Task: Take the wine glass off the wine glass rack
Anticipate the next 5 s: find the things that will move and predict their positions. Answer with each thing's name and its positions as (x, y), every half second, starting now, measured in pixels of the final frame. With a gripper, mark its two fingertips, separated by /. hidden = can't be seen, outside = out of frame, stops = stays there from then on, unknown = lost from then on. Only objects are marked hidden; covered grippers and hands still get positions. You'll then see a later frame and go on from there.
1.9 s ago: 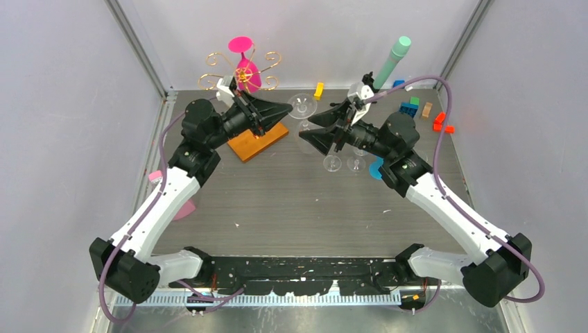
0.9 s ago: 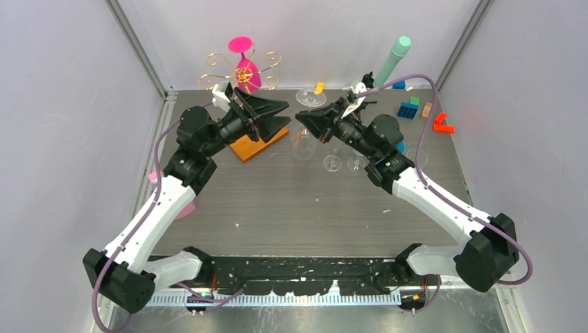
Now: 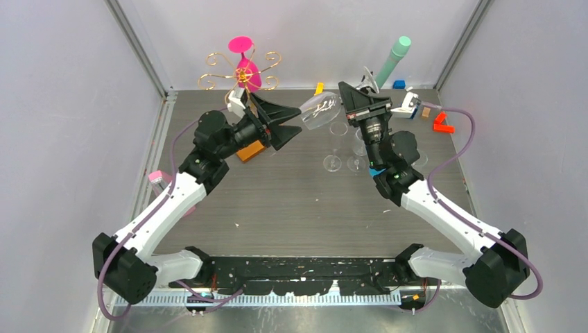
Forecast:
clear wine glass: (334, 103) (334, 105) (335, 105) (334, 102) (310, 118) (291, 145) (297, 149) (304, 151) (310, 151) stops
robot's left gripper: (300, 128)/(300, 110) (309, 113)/(308, 108) (311, 107)/(310, 106) (311, 104)/(311, 103) (300, 123)/(301, 123) (299, 142)/(300, 142) (304, 149)/(305, 149) (310, 149)/(312, 150) (307, 137)/(321, 142) (288, 94)/(314, 100) (225, 50)/(246, 37)
robot's right gripper: (341, 84)/(342, 85) (337, 88)/(337, 89) (340, 90)/(340, 91) (343, 94)/(340, 101) (366, 123)/(373, 128) (380, 145)/(393, 151) (376, 149)/(389, 155) (374, 151)/(387, 157) (369, 152)/(382, 158) stops

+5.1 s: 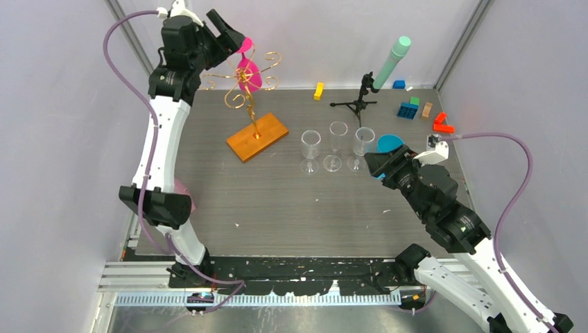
pink wine glass: (246, 66) (246, 66) (246, 66) (246, 66) (248, 63) (251, 59) (248, 60) (235, 54) (225, 36) (226, 21) (248, 36)
robot's left gripper: (224, 50)/(244, 36) (229, 52)/(239, 41) (228, 52)/(236, 41) (231, 47)/(233, 41) (237, 41)/(237, 41) (241, 35)/(241, 35) (243, 39)/(243, 38) (228, 33)/(228, 33) (215, 14)/(215, 13) outside (226, 15)/(226, 14)
robot's right gripper: (366, 154)/(378, 160) (368, 156)/(379, 162) (370, 157)/(382, 162) (372, 157)/(384, 163) (373, 157)/(385, 163) (373, 157)/(385, 163) (372, 157)/(384, 163) (371, 157)/(383, 163) (371, 155)/(385, 162) (360, 154)/(376, 160) (343, 137)/(354, 141)

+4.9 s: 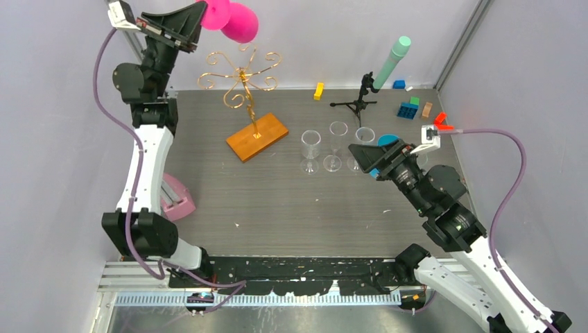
pink wine glass: (231, 19) (289, 80) (291, 94) (302, 101) (322, 104) (332, 157) (378, 188) (417, 189) (440, 181) (446, 171) (447, 164)
robot's left gripper: (205, 2)/(205, 2) (264, 55)/(264, 54) (263, 75)/(263, 74) (264, 78)/(256, 70) (267, 97)/(257, 82) (241, 116)/(257, 116) (227, 131)/(250, 134) (217, 135)/(243, 138) (210, 141)/(238, 146) (207, 144)/(236, 149) (204, 152)/(234, 154)
robot's right gripper: (349, 145)/(362, 148) (324, 120)/(331, 125) (317, 111)/(318, 114) (321, 113)/(321, 113) (336, 115)/(336, 115) (337, 162)/(337, 162) (371, 189)/(371, 189) (411, 178)/(411, 178) (436, 170)/(436, 170) (441, 156)/(443, 157) (437, 140)/(458, 155)

